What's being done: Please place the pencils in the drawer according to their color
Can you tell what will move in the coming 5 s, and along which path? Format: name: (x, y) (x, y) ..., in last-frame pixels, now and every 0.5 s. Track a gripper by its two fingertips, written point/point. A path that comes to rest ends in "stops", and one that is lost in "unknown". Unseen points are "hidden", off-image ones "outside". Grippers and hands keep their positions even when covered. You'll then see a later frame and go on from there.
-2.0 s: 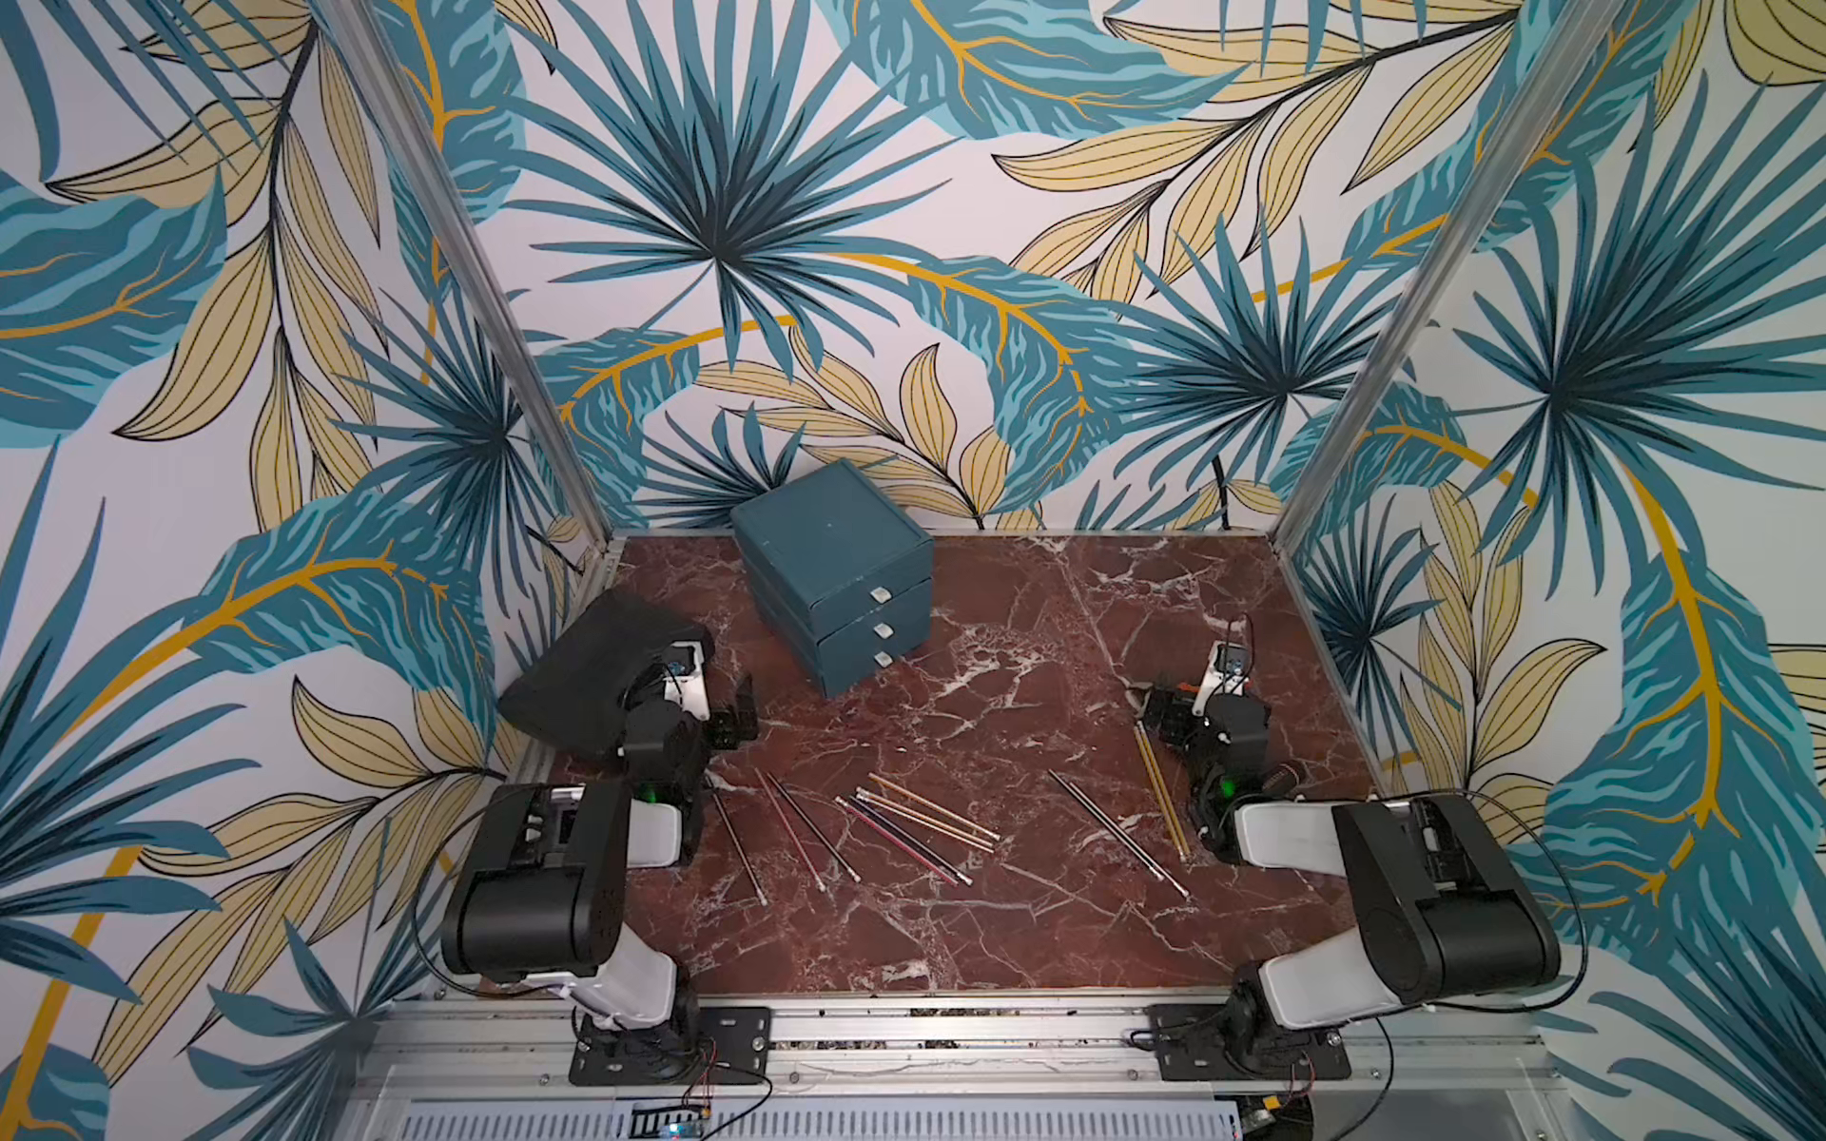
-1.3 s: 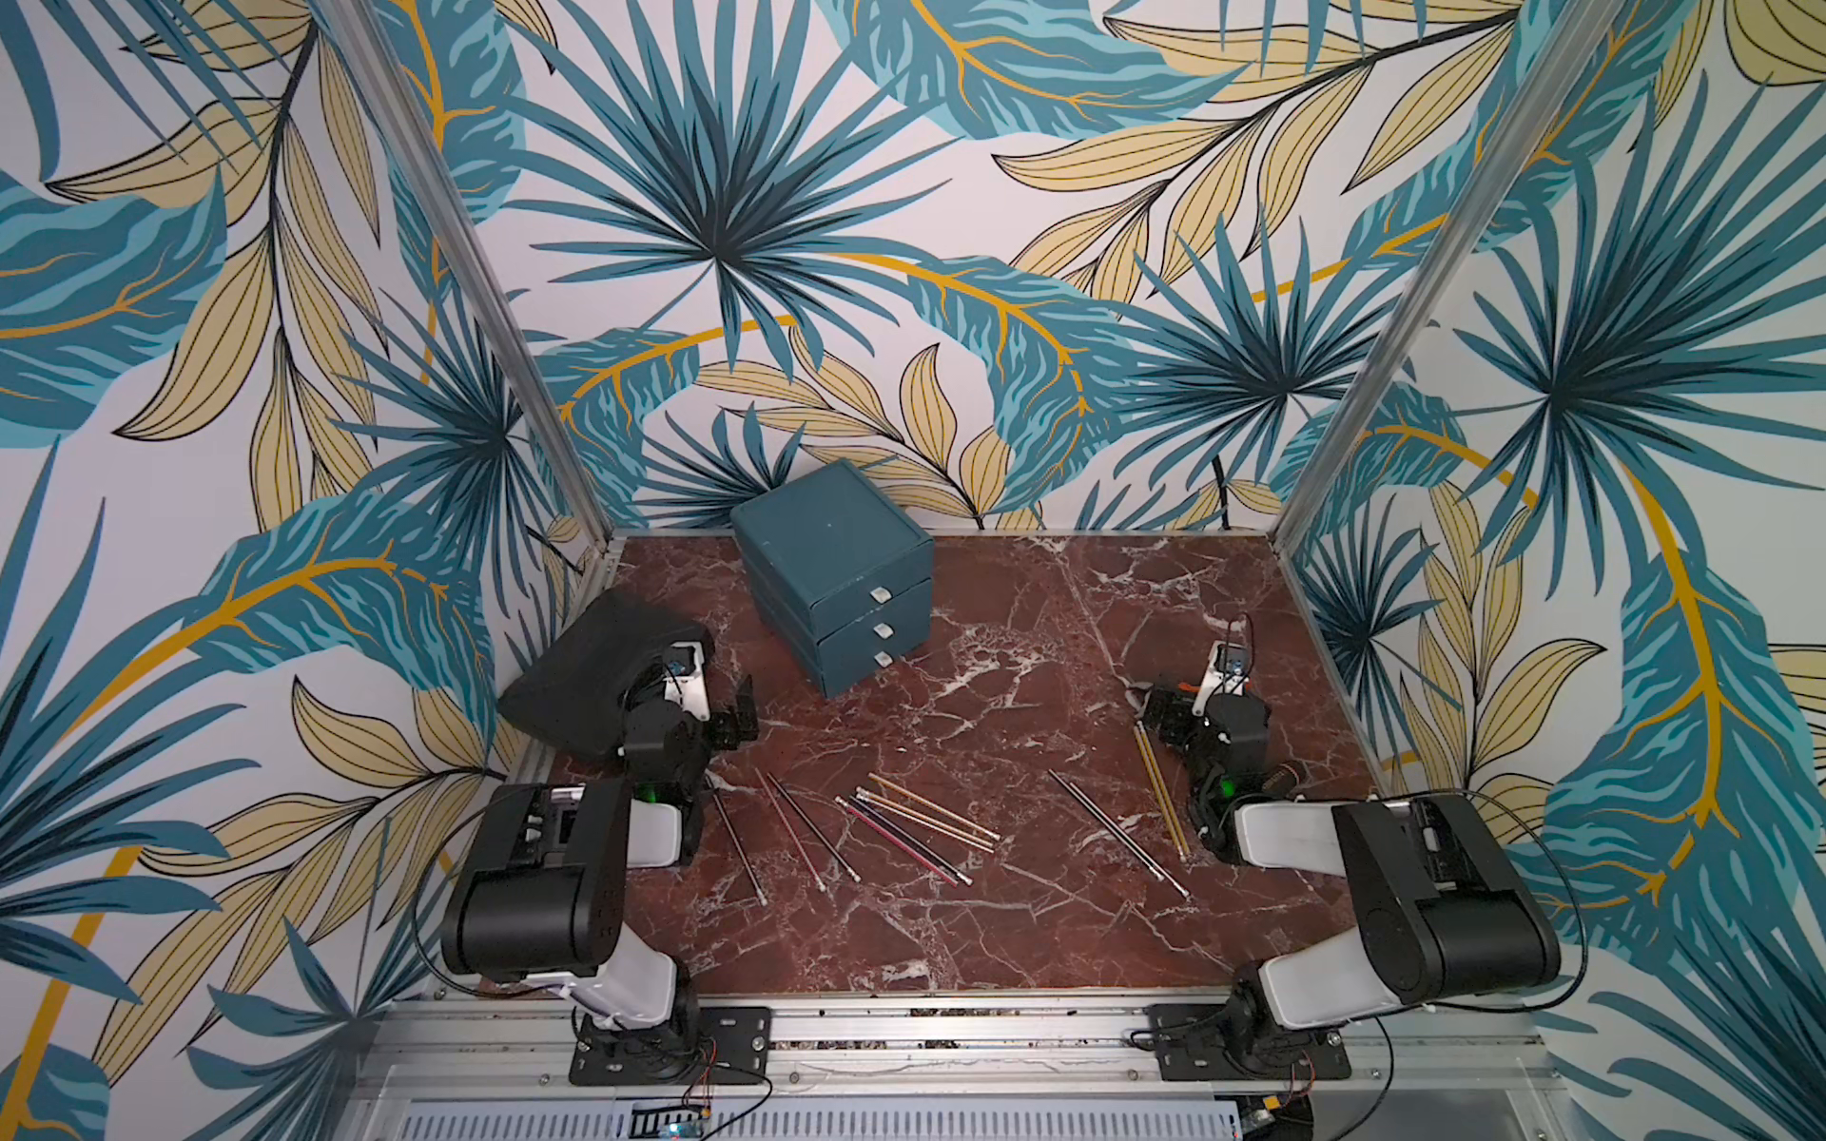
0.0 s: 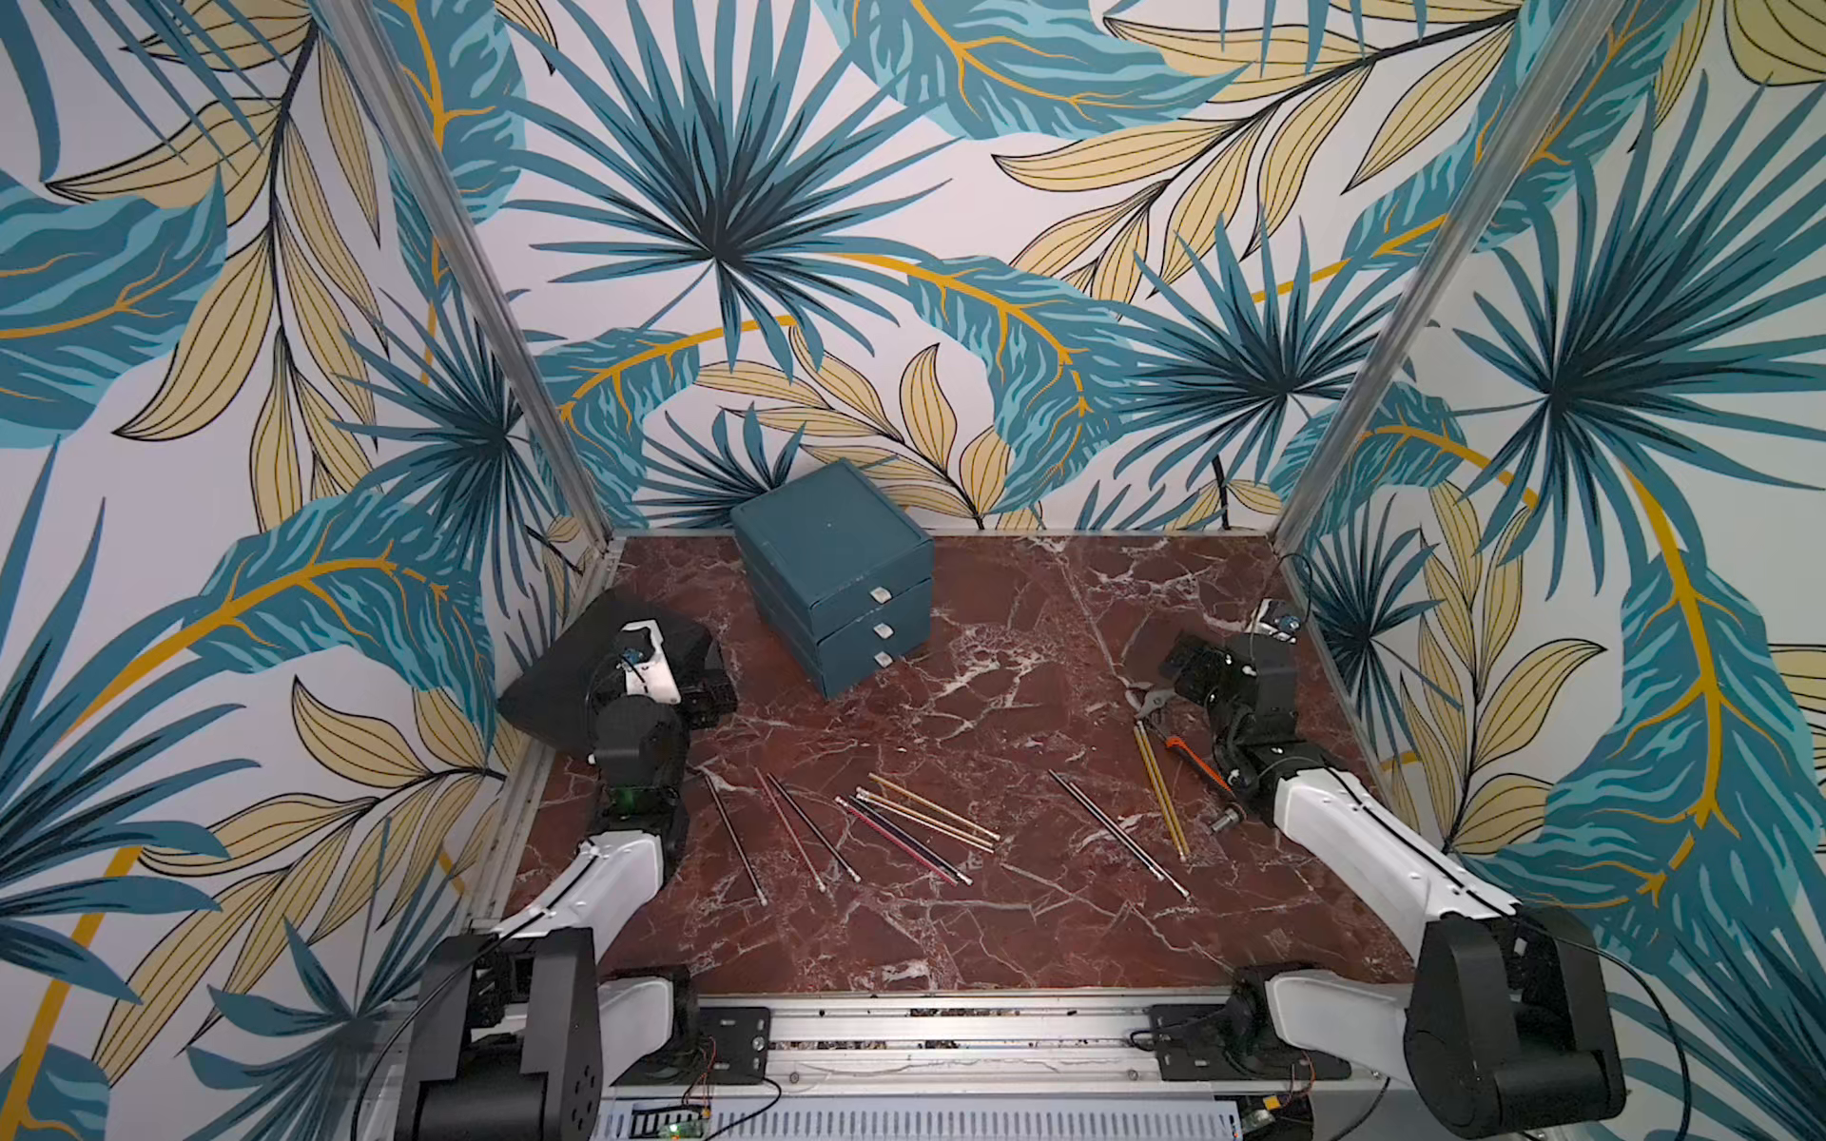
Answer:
teal drawer: (836, 556) (836, 556) (836, 556) (836, 556) (836, 556) (837, 557) (839, 559) (861, 579) (889, 605) (904, 619) (902, 619)
robot's left gripper: (640, 655)/(718, 645) (632, 636)/(706, 610) (653, 631)/(715, 597) (682, 622)/(735, 587) (700, 608)/(747, 572) (720, 590)/(770, 557) stops
robot's right gripper: (1181, 635)/(1248, 668) (1047, 624)/(1100, 651) (942, 603)/(970, 619) (892, 581)/(912, 593) (874, 585)/(891, 595) (872, 585)/(880, 590) (877, 591)/(879, 592) (898, 612)/(900, 613) (933, 645)/(935, 645) (948, 657)/(950, 658) (942, 665)/(959, 671)

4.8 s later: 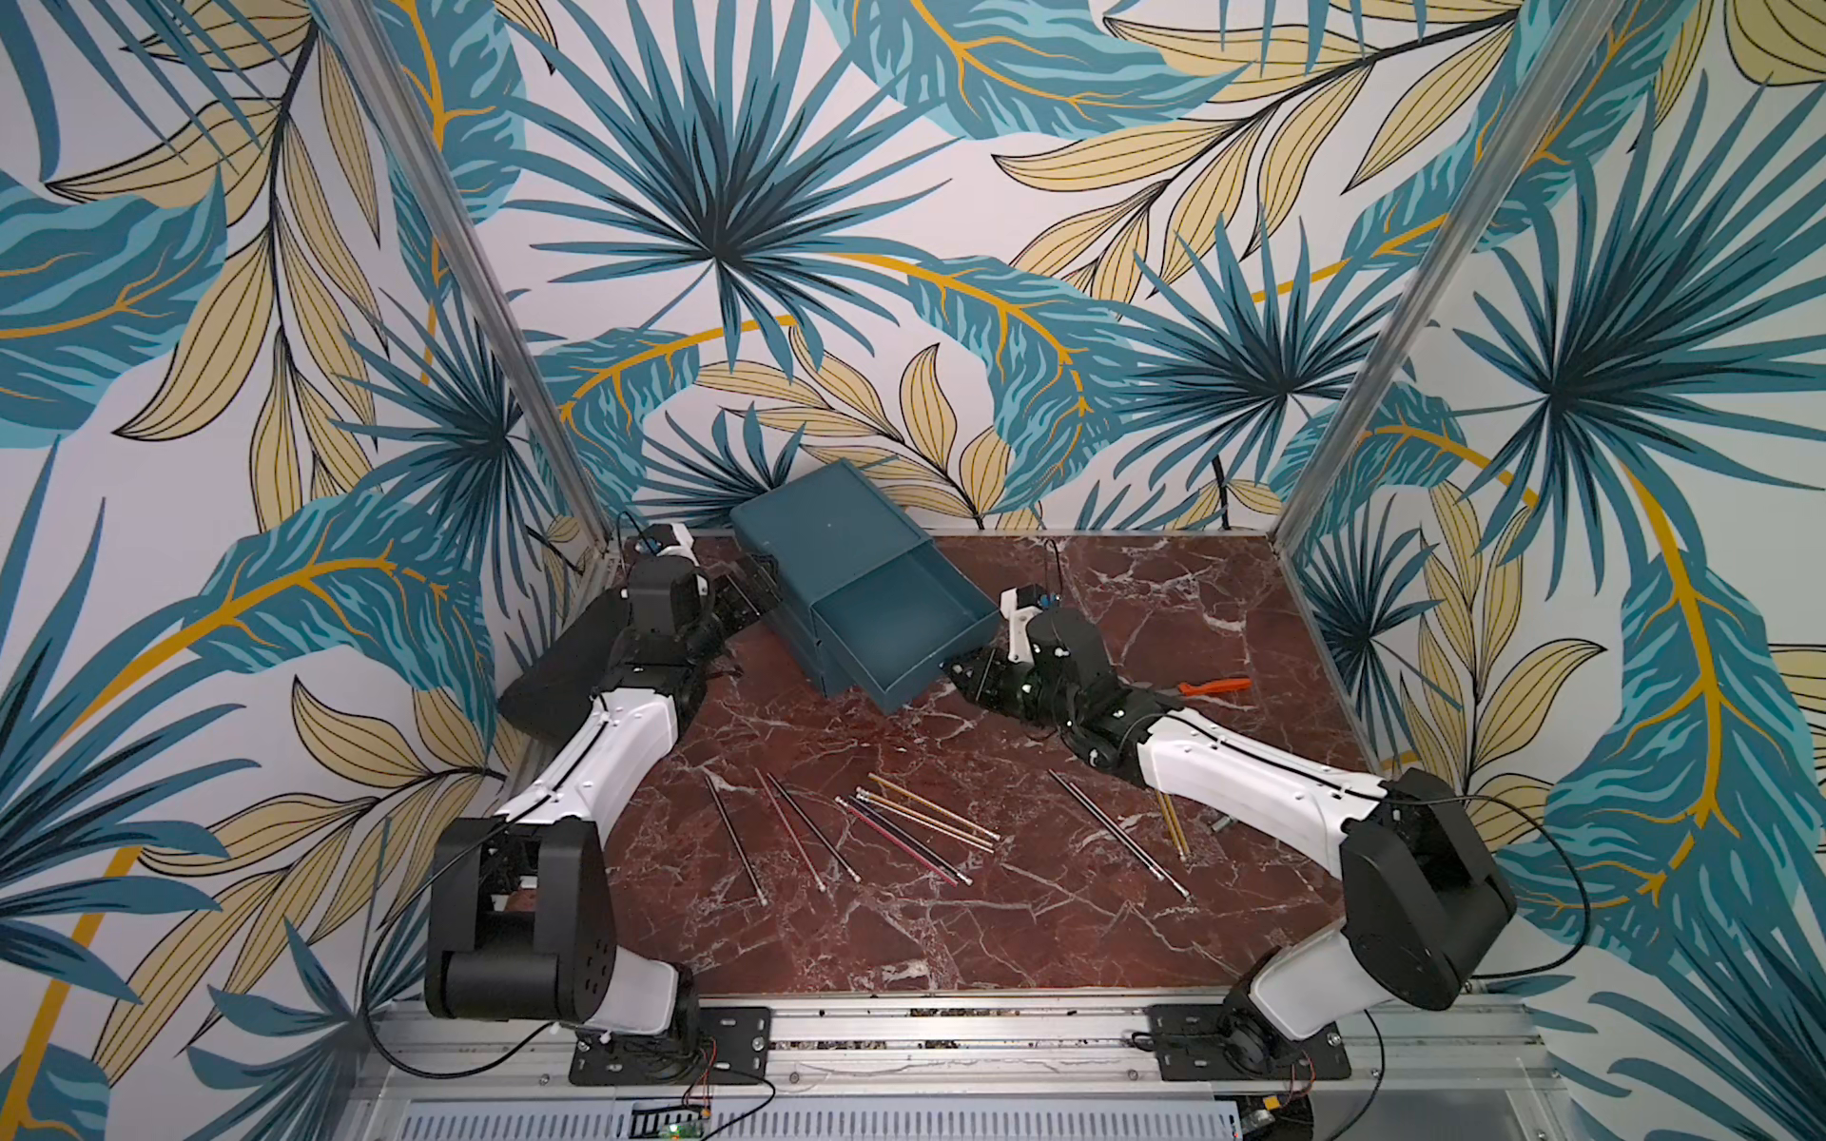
yellow pencil: (1158, 790) (1158, 790) (1158, 790) (1158, 790) (1158, 790) (1156, 790) (1155, 790) (1153, 790) (1144, 786) (1137, 780) (1111, 787)
robot's left gripper: (722, 592)/(776, 559) (714, 584)/(769, 552) (702, 600)/(757, 566) (692, 598)/(745, 562) stops
robot's right gripper: (944, 664)/(956, 668) (958, 670)/(982, 676) (1094, 697)/(1126, 704) (1177, 770)/(1200, 777) (1165, 795)/(1184, 800) (1164, 795)/(1180, 799) (1158, 795)/(1173, 799) (1153, 792)/(1164, 794) (1148, 789)/(1153, 790) (1139, 779)/(1144, 779) (1133, 732)/(1134, 732)

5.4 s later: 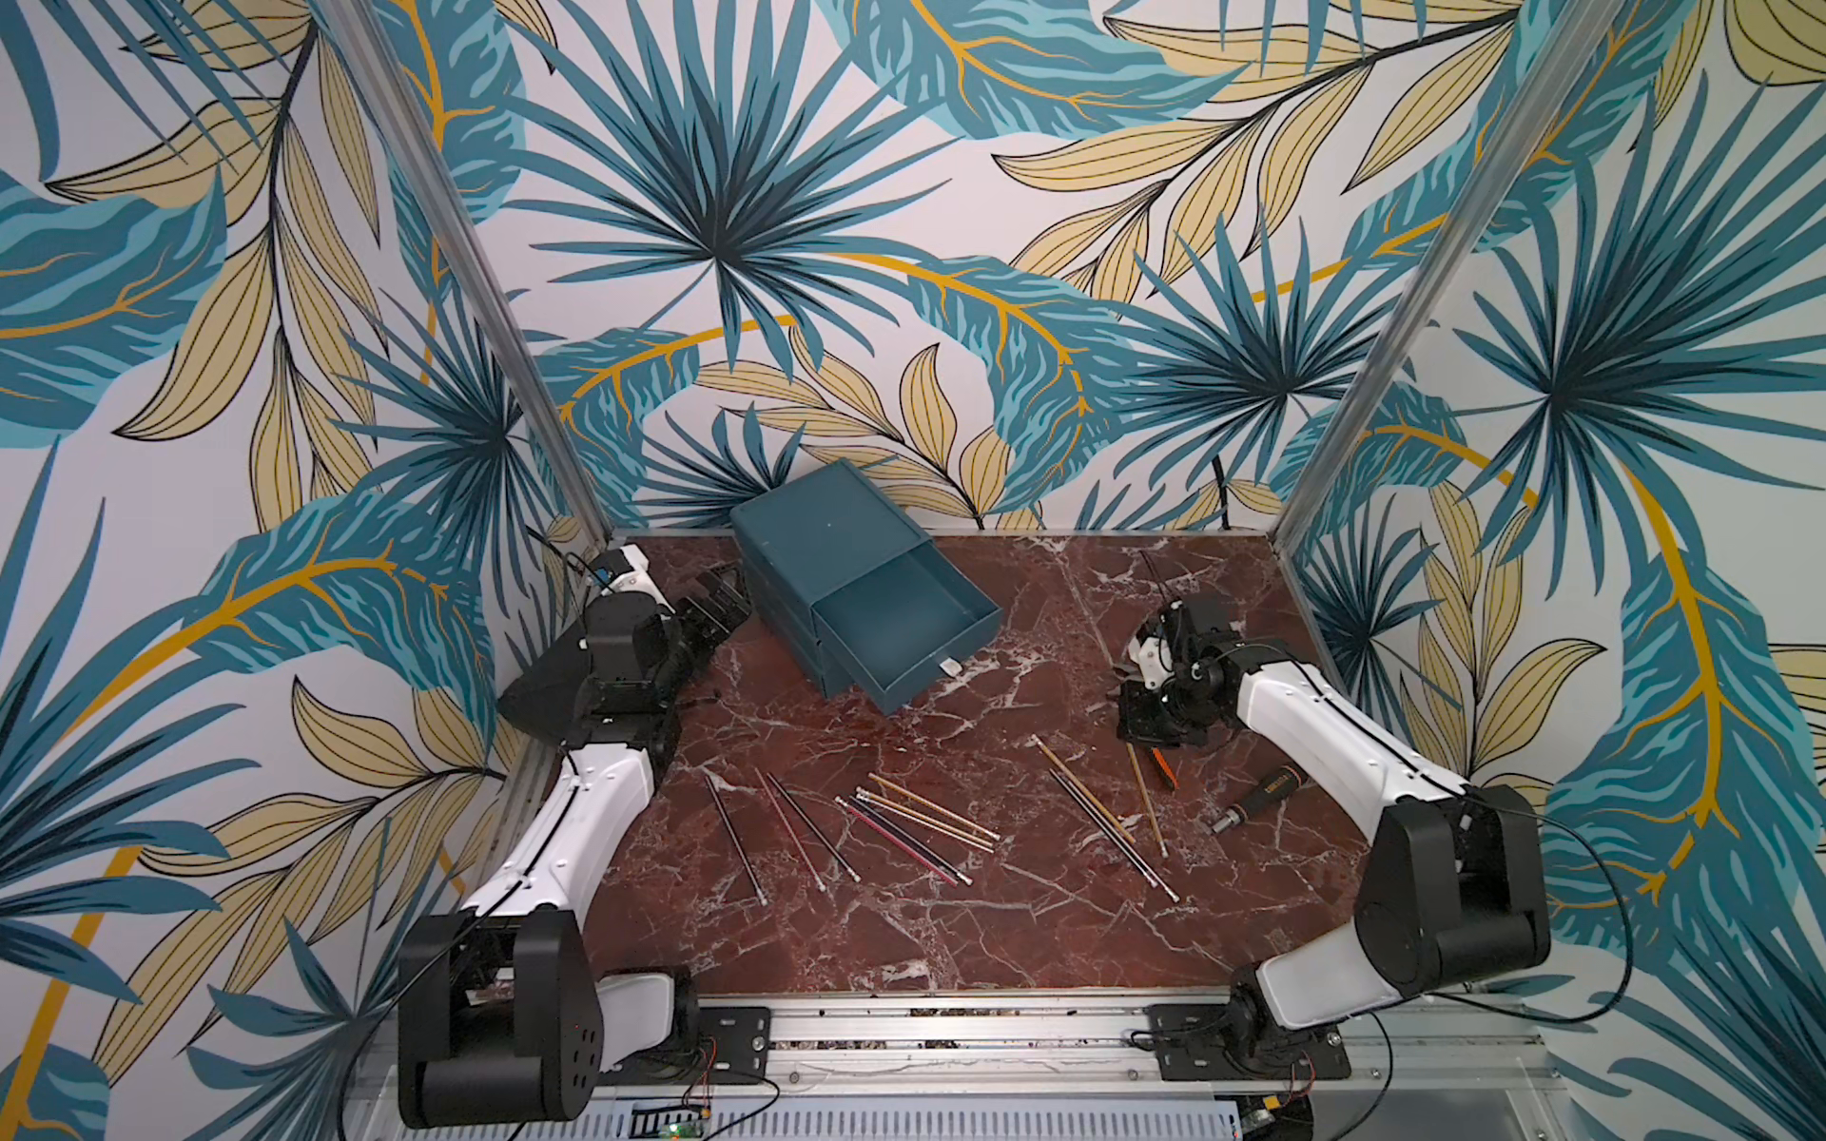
yellow pencil: (1087, 796) (1084, 790) (1088, 792) (1098, 791) (1106, 783) (1106, 777) (1104, 771) (1098, 764) (1088, 755) (1077, 725) (1065, 661)
red pencil: (1107, 827) (1107, 827) (1107, 827) (1107, 827) (1102, 827) (1090, 833) (1076, 840) (1032, 848) (1004, 845) stops
dark pencil: (1121, 839) (1121, 839) (1121, 839) (1121, 839) (1121, 839) (1107, 847) (1088, 857) (1041, 869) (1016, 873) stops
robot's right gripper: (1117, 734)/(1122, 734) (1064, 766)/(1090, 766) (1050, 765)/(1078, 764) (1062, 757)/(1085, 756) (1083, 761)/(1105, 763) (1099, 772)/(1113, 775) (1102, 771)/(1109, 773) (1098, 764)/(1103, 765) (1080, 752)/(1084, 753) (1081, 745)/(1085, 746) (1085, 691)/(1090, 692)

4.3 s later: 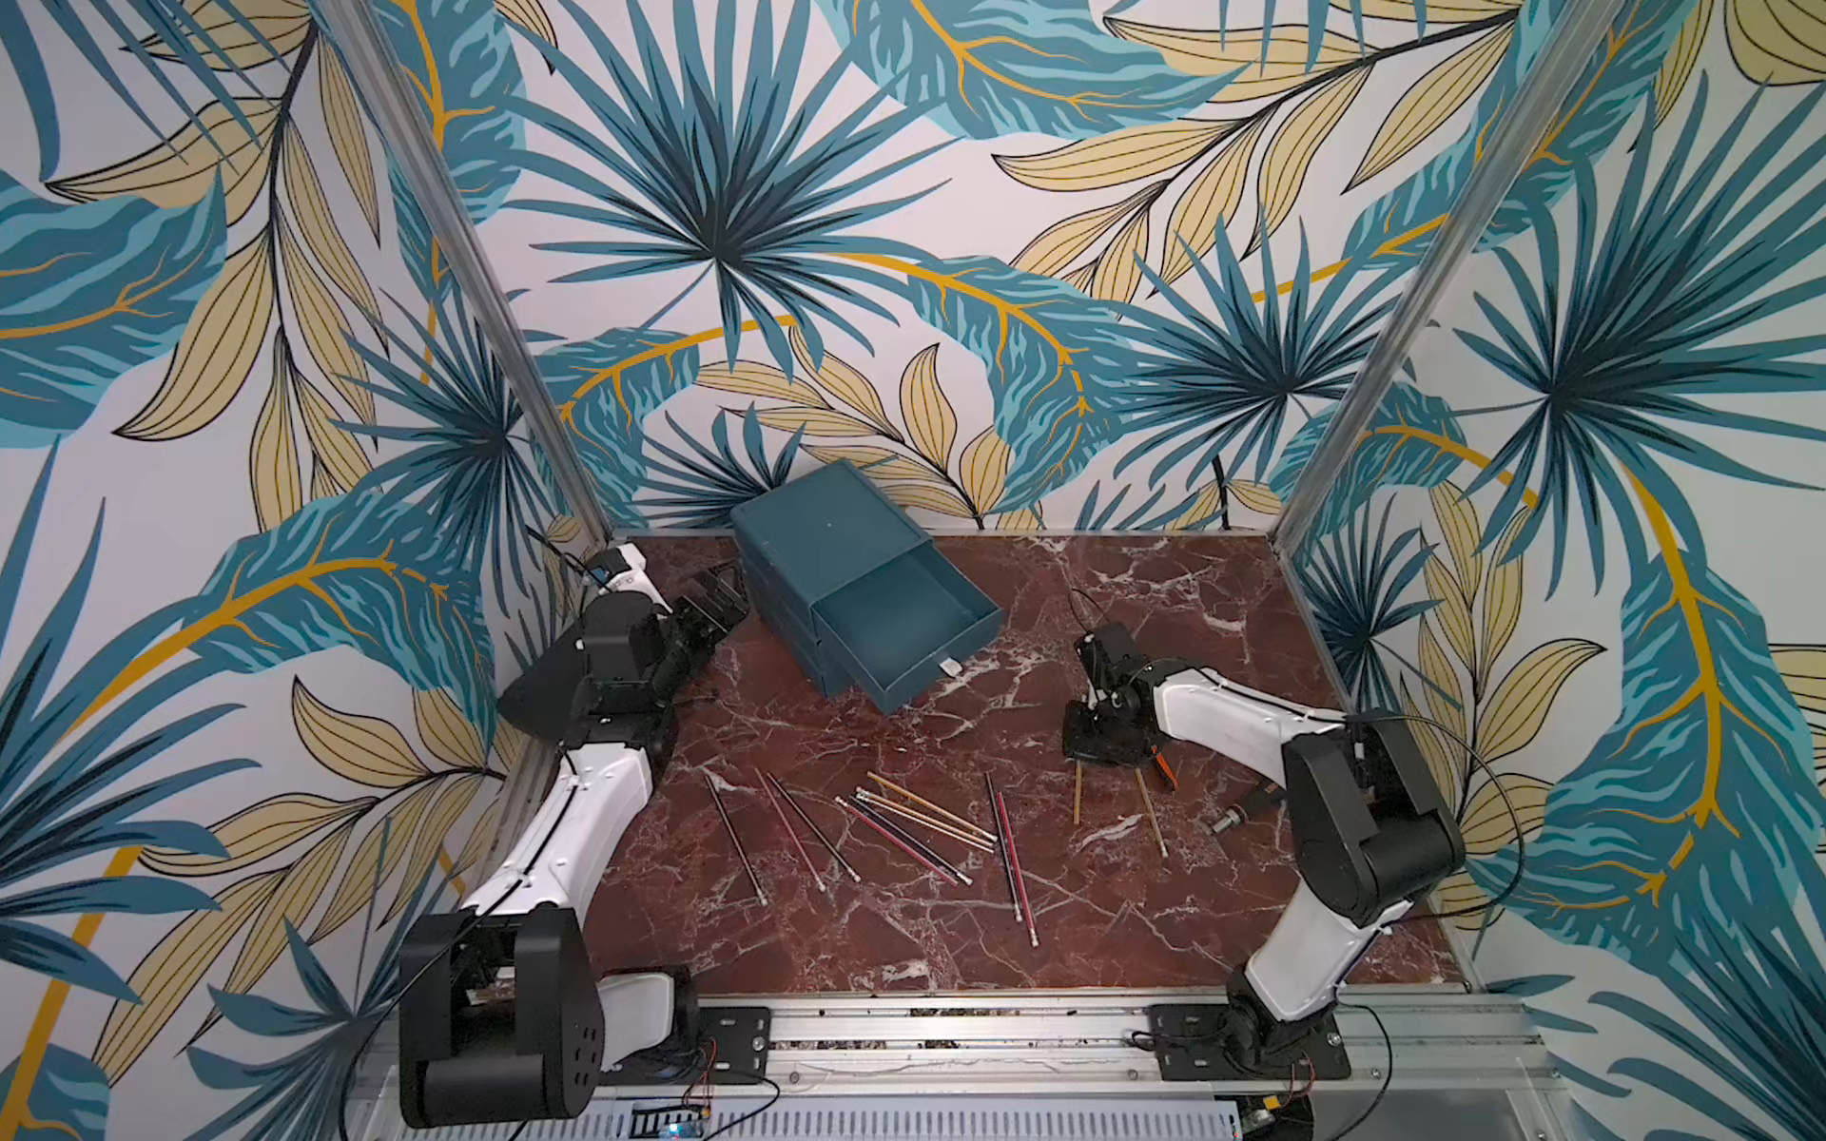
yellow pencil: (1081, 750) (1070, 687) (1058, 623) (983, 592) (910, 578) (910, 599) (905, 620) stops
robot's right gripper: (1077, 752)/(1081, 753) (1086, 723)/(1091, 724) (1066, 629)/(1070, 630) (958, 546)/(962, 548) (906, 570)/(910, 571) (908, 595)/(912, 596) (900, 601)/(916, 605) (959, 572)/(989, 575) (1089, 691)/(1127, 696) (1121, 781)/(1155, 785) (1131, 794)/(1160, 799)

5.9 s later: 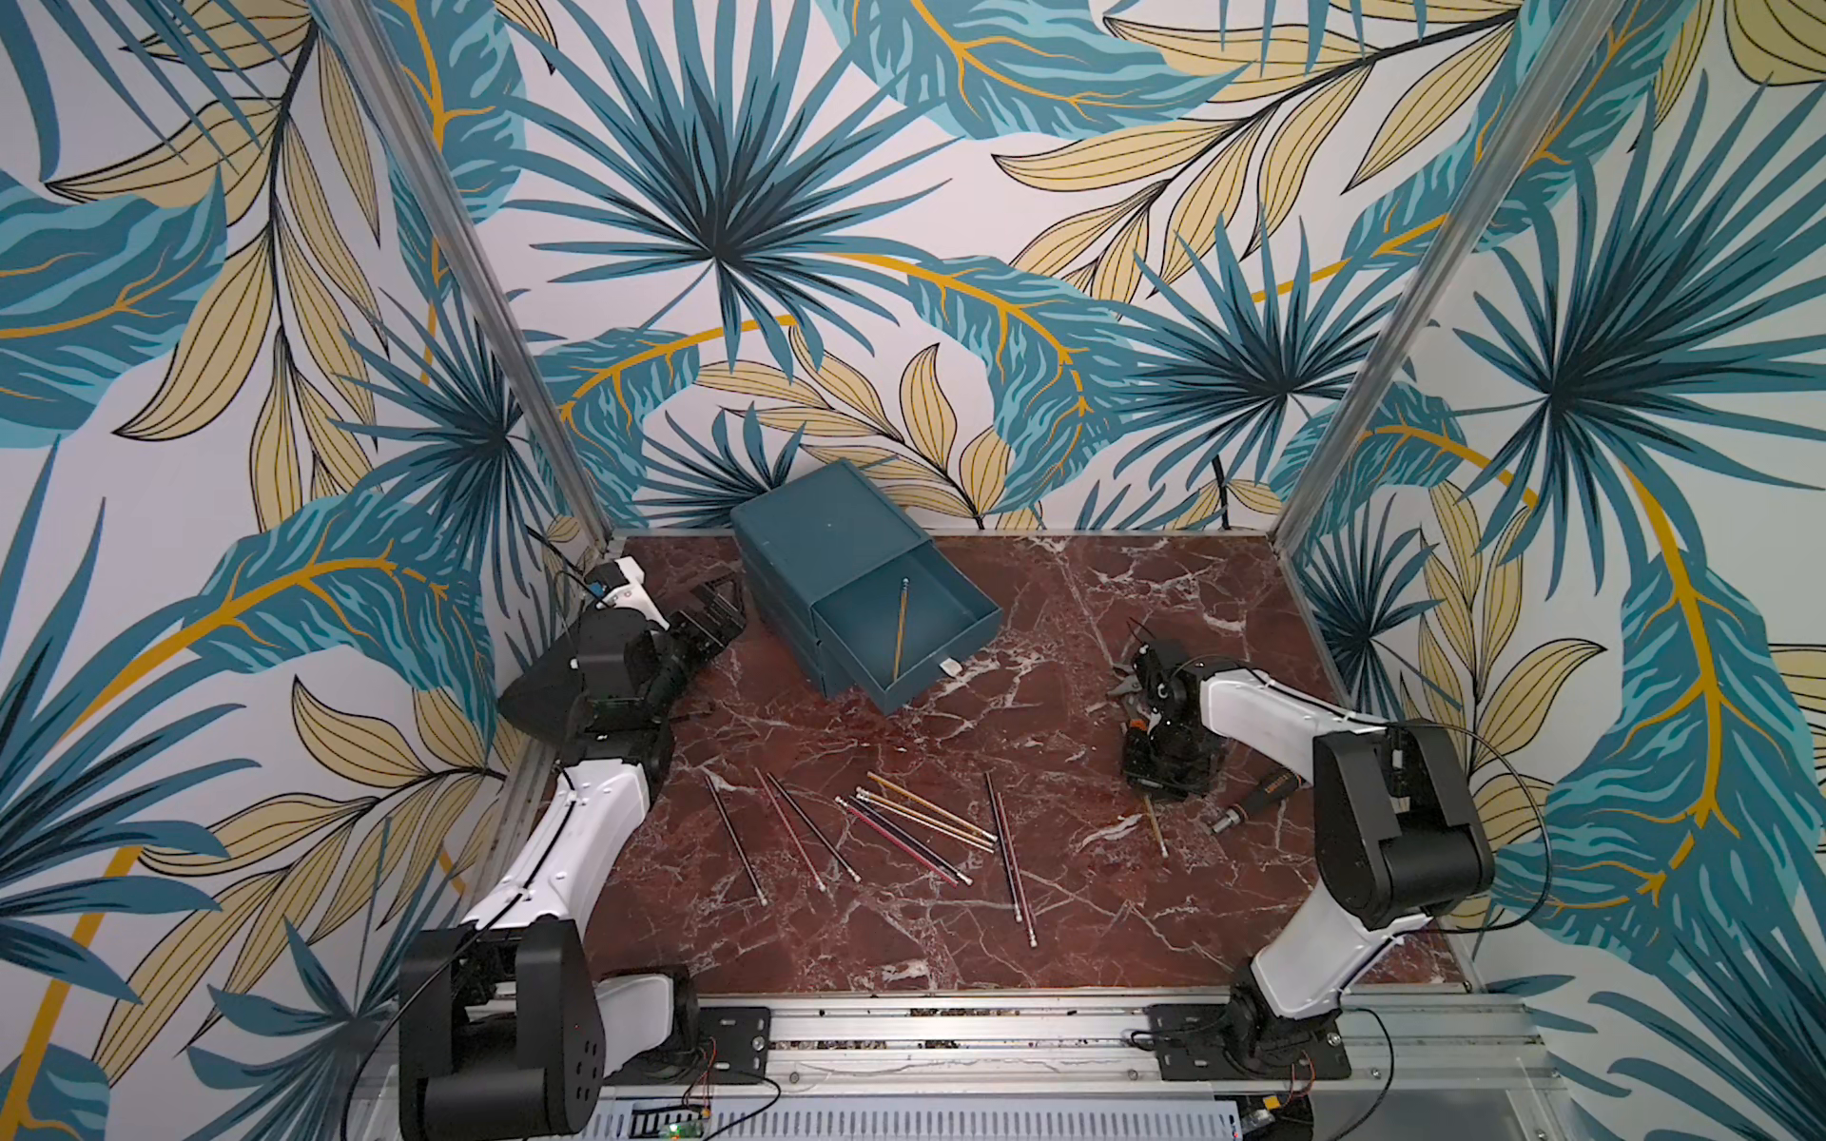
yellow pencil: (1144, 787) (1144, 783) (1142, 779) (1096, 758) (1074, 683) (1029, 581) (943, 548) (903, 576) (899, 595) (915, 636) (921, 637)
robot's left gripper: (688, 612)/(735, 576) (688, 612)/(735, 576) (688, 611)/(735, 575) (688, 612)/(735, 575) (688, 612)/(735, 575) (689, 613)/(735, 577) (690, 623)/(739, 587) (686, 624)/(738, 590) (678, 635)/(729, 598) (675, 638)/(724, 599) (670, 646)/(718, 610)
robot's right gripper: (1138, 795)/(1150, 798) (1140, 795)/(1145, 796) (1138, 794)/(1143, 796) (1089, 768)/(1094, 770) (1067, 694)/(1071, 696) (1026, 585)/(1029, 587) (928, 556)/(932, 558) (894, 588)/(898, 589) (893, 603)/(901, 604) (896, 604)/(914, 606) (938, 639)/(957, 635)

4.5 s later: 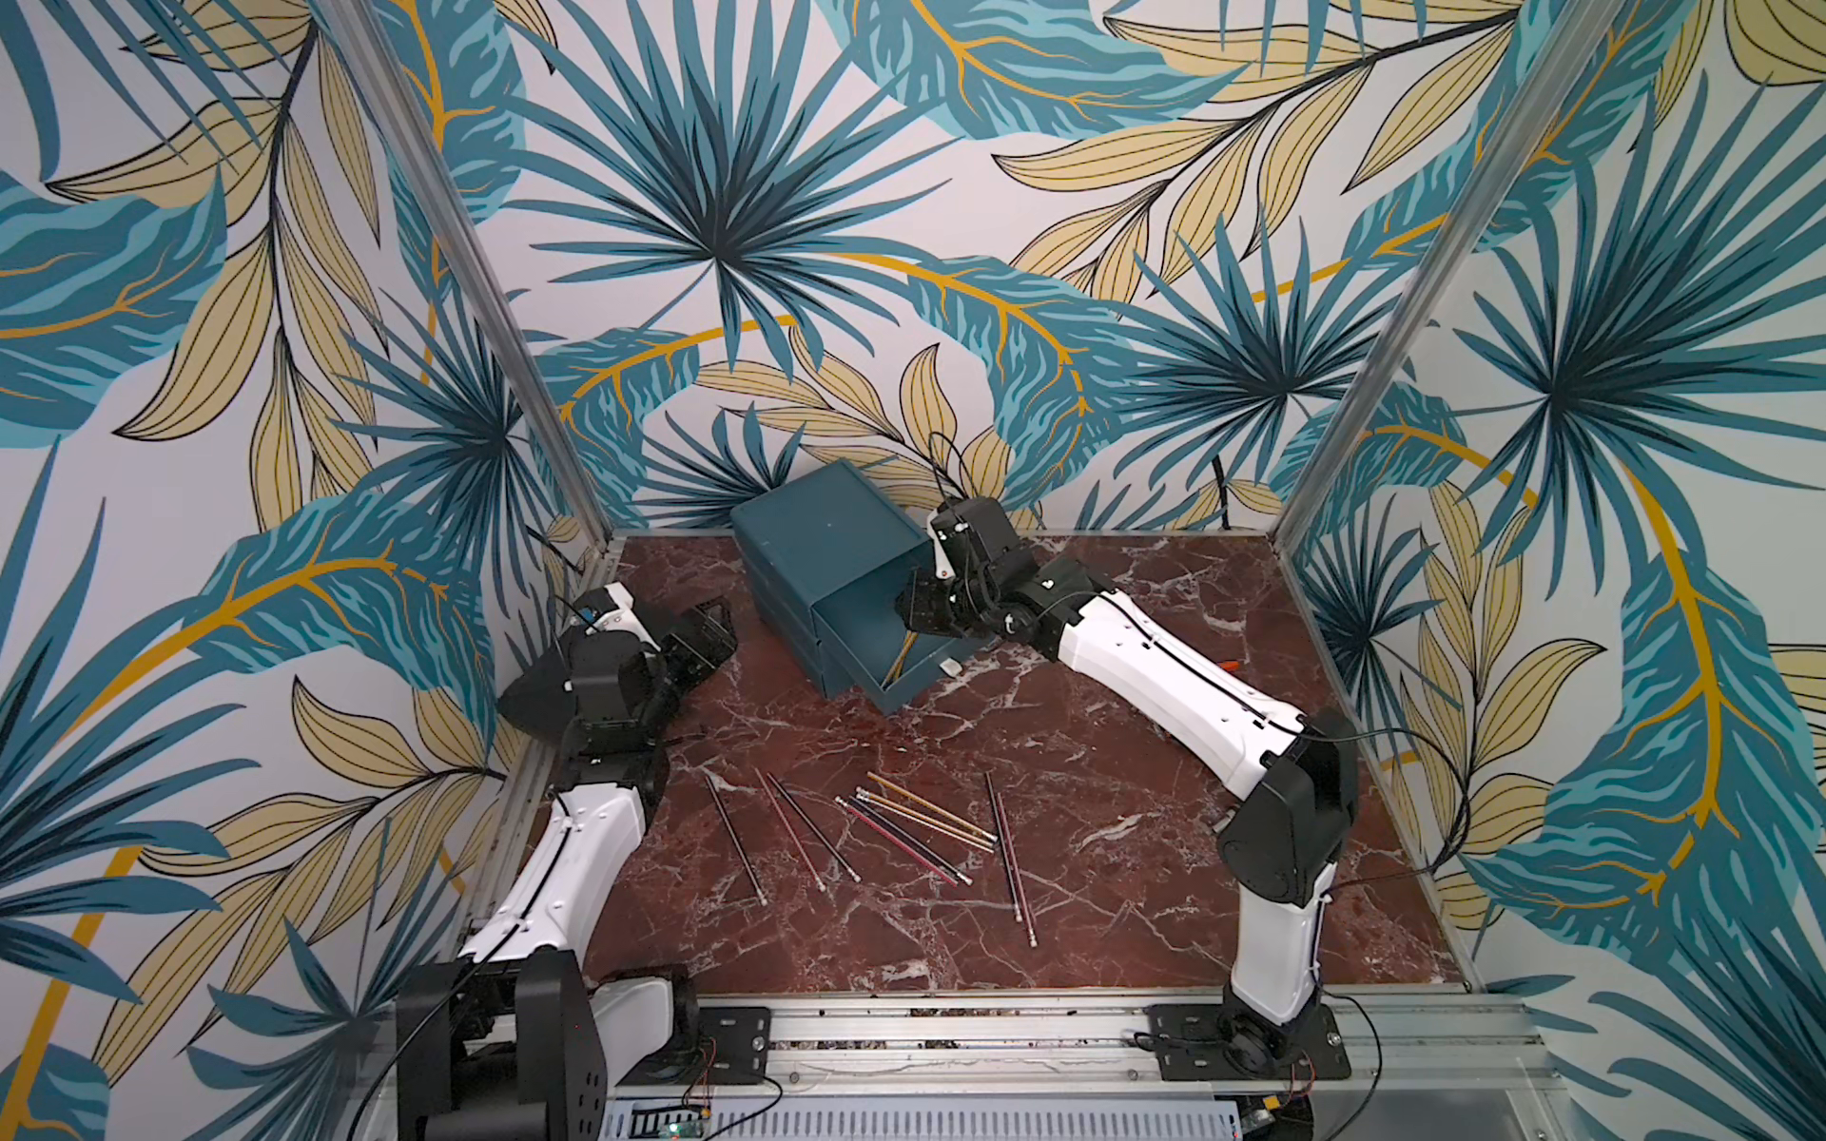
robot's left gripper: (674, 638)/(723, 600) (670, 645)/(718, 610) (687, 679)/(731, 648) stops
robot's right gripper: (896, 604)/(914, 606) (942, 645)/(960, 640) (961, 784)/(978, 772) (946, 810)/(968, 796) (942, 811)/(964, 799) (951, 805)/(967, 796) (973, 795)/(982, 792) (982, 796)/(993, 794) (981, 796)/(986, 796) (981, 796)/(985, 795) (992, 765)/(997, 765)

